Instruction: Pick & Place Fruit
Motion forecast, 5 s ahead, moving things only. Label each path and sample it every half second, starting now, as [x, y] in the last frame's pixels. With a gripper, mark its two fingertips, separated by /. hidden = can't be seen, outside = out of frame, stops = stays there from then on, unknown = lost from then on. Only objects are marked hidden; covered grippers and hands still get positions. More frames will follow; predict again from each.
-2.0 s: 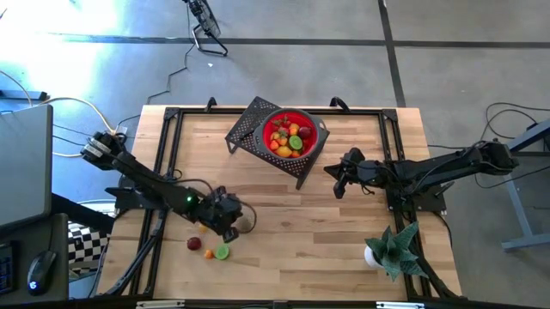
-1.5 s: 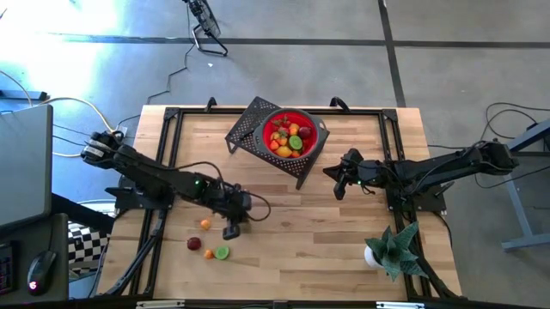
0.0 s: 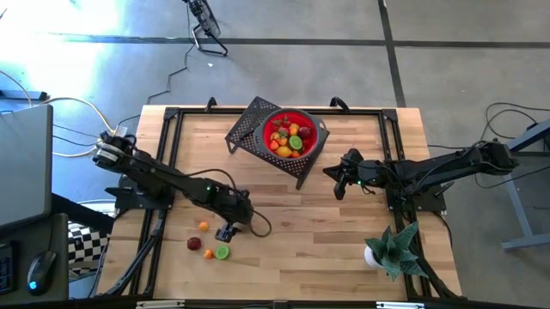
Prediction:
brown kiwi: [242, 225] [242, 225] [242, 225] [242, 225] [243, 225] [246, 224] [258, 221] [273, 215] [285, 208] [293, 201] [302, 172]
robot's left gripper: [248, 216]/[241, 232] [245, 218]/[239, 233] [245, 218]/[239, 233] [245, 219]/[239, 233] [245, 220]/[240, 232] [248, 220]/[244, 233] [259, 222]/[256, 236] [280, 214]/[279, 228] [289, 203]/[290, 218] [299, 196]/[298, 210] [309, 169]/[310, 184]

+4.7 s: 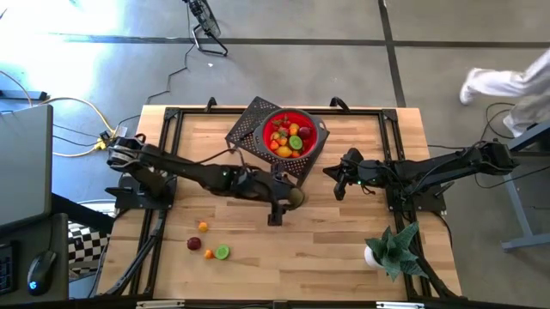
brown kiwi: [295, 197] [307, 155] [301, 125] [299, 113] [299, 115] [300, 117] [300, 119] [298, 120] stops
robot's left gripper: [301, 189]/[301, 204] [310, 148]/[312, 163] [294, 111]/[302, 121] [299, 116]/[307, 124] [293, 118]/[301, 125] [293, 119]/[301, 126] [295, 123]/[306, 133] [294, 119]/[305, 129] [296, 123]/[303, 136] [297, 126]/[301, 137] [299, 128]/[301, 132]

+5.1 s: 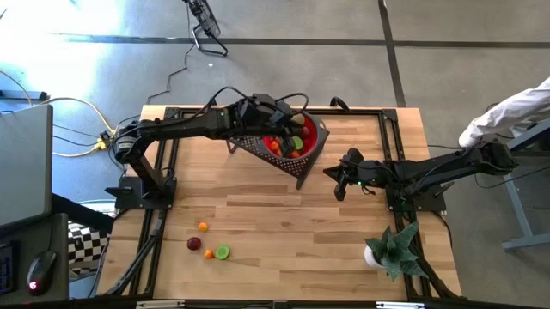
robot's left gripper: [302, 126]/[303, 129] [305, 128]/[306, 132] [272, 137]/[273, 141] [236, 161]/[235, 166] [223, 175]/[222, 180] [224, 195]/[223, 199] [218, 217]/[218, 220] [207, 230]/[208, 231] [199, 229]/[200, 229] [197, 228]/[199, 229] [190, 224]/[201, 229]

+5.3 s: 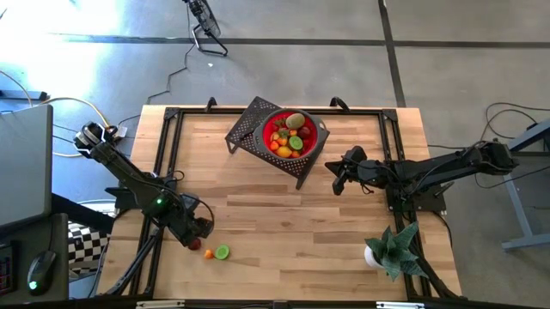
robot's left gripper: [188, 223]/[203, 230] [192, 224]/[208, 230] [192, 224]/[209, 227] [195, 223]/[212, 224] [196, 226]/[213, 227] [196, 226]/[212, 226] [199, 226]/[210, 226] [201, 227]/[209, 227] [201, 227]/[209, 227] [203, 228]/[210, 229] [215, 221]/[222, 225]

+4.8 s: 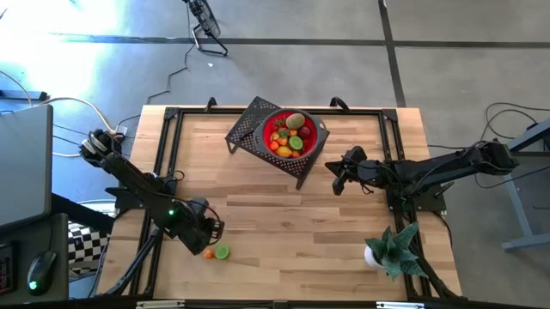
small orange-red fruit: hidden [225, 220] [247, 201] [261, 172] [267, 143] [272, 133] [274, 135] [275, 135] [273, 135] stops
robot's left gripper: [207, 225]/[214, 227] [225, 219]/[230, 224] [250, 202]/[253, 208] [264, 171]/[267, 177] [267, 139]/[271, 145] [272, 127]/[277, 134] [270, 134]/[275, 141] [274, 132]/[279, 139] [273, 128]/[280, 139] [256, 139]/[263, 150] [250, 181]/[254, 196]

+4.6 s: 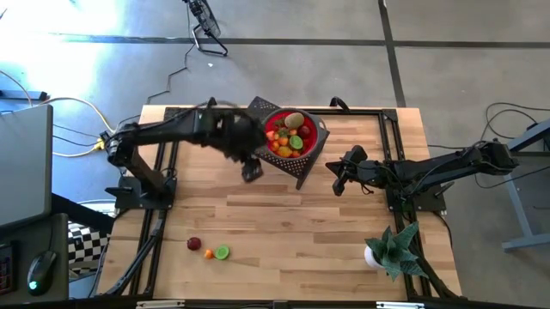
robot's left gripper: [254, 152]/[259, 164] [247, 187]/[251, 202] [230, 214]/[232, 229] [226, 245]/[226, 260] [227, 249]/[227, 265] [219, 242]/[220, 264] [221, 244]/[222, 265] stops

